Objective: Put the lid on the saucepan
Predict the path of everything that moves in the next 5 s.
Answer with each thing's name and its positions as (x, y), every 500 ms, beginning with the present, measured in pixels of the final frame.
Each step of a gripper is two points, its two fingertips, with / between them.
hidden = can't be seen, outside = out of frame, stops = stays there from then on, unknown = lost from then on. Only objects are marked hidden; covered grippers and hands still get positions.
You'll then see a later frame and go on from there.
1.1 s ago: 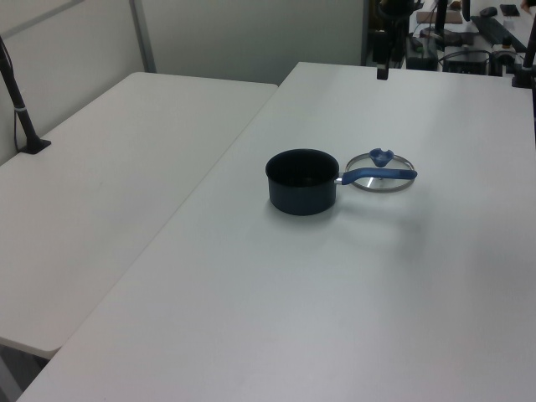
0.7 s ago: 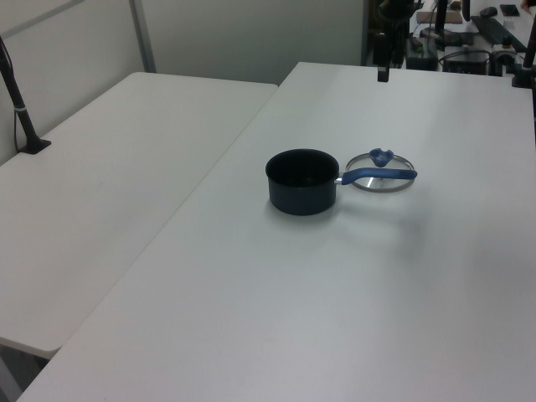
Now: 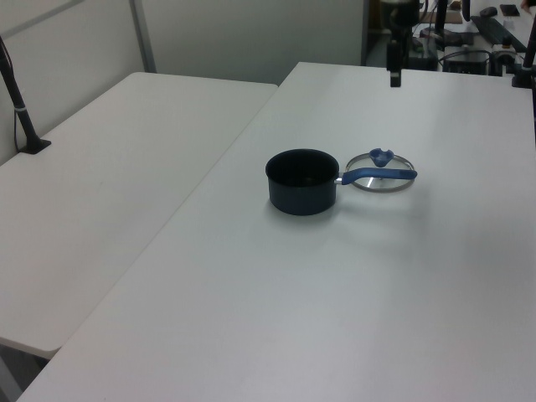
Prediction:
glass lid with blue knob: (380, 171) (380, 171) (380, 171) (380, 171) (380, 171) (373, 150) (343, 125) (311, 144) (302, 157) (305, 163) (305, 164)
gripper: (404, 70)/(396, 87) (403, 107)/(395, 123) (391, 139)/(382, 156) (388, 144)/(378, 161) (387, 156)/(381, 167) (378, 135)/(371, 146) (351, 103)/(342, 112) (314, 127)/(304, 137) (307, 139)/(298, 149) (308, 144)/(299, 156) (312, 138)/(297, 156)

